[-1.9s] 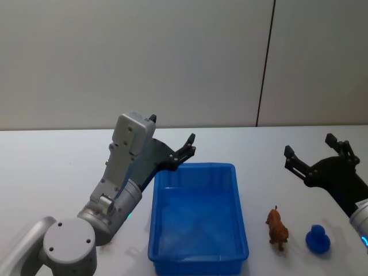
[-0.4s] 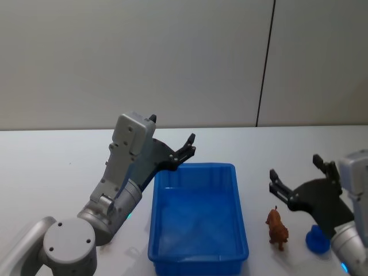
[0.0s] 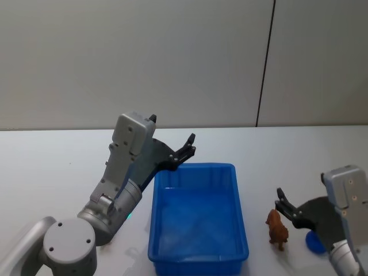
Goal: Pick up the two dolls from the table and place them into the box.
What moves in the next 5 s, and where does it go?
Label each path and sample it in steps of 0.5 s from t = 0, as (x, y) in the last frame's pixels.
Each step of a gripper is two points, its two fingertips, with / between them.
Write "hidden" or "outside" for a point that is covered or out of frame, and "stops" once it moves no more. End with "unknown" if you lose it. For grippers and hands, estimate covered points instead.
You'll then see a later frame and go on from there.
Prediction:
blue rubber duck: (317, 239) (317, 239) (317, 239) (317, 239) (317, 239) (318, 239) (320, 232) (309, 206) (265, 178) (209, 199) (175, 209)
robot's right gripper: (279, 193)/(320, 178) (290, 208)/(329, 194) (291, 214)/(330, 202) (297, 221)/(334, 211) (299, 231)/(335, 222) (301, 238)/(332, 231) (308, 233)/(325, 229) (300, 206)/(313, 202) (259, 175)/(269, 171) (202, 177)/(217, 169) (186, 182)/(215, 166)

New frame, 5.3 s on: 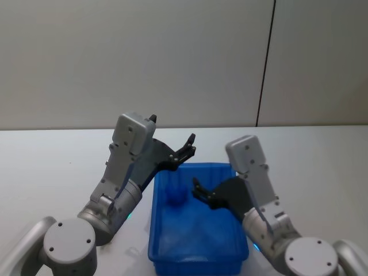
blue rubber duck: (177, 194) (189, 204) (202, 213) (208, 220) (206, 221) (205, 221) (204, 221) (204, 221) (193, 215) (187, 211) (189, 212)
brown toy lion: hidden hidden hidden (277, 228) (279, 228) (279, 221) (271, 196) (239, 189) (212, 218) (202, 238) (201, 238)
robot's right gripper: (194, 182)/(229, 164) (227, 198)/(263, 182) (253, 220)/(290, 205) (267, 233)/(304, 220) (270, 238)/(299, 228) (272, 228)/(287, 223) (265, 203)/(281, 198) (229, 179)/(245, 172) (203, 190)/(231, 176) (212, 195)/(248, 178) (240, 201)/(277, 185)

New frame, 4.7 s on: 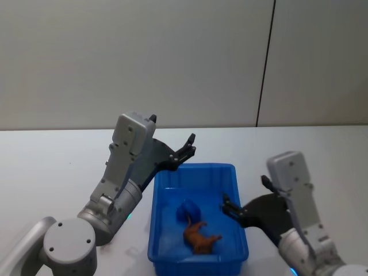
pink toy pig: hidden hidden (108, 221) (108, 221) (108, 221) (108, 221) (108, 221) (108, 221) (112, 218) (119, 200) (137, 169)
robot's left gripper: (154, 116)/(191, 135) (152, 117)/(189, 136) (121, 130)/(159, 147) (87, 159)/(126, 172) (86, 179)/(123, 191) (92, 197)/(127, 208) (94, 212)/(127, 222) (95, 217)/(123, 226) (104, 218)/(117, 223) (109, 204)/(121, 209) (130, 167)/(142, 174)
robot's right gripper: (224, 198)/(261, 181) (245, 202)/(282, 186) (252, 204)/(289, 187) stops

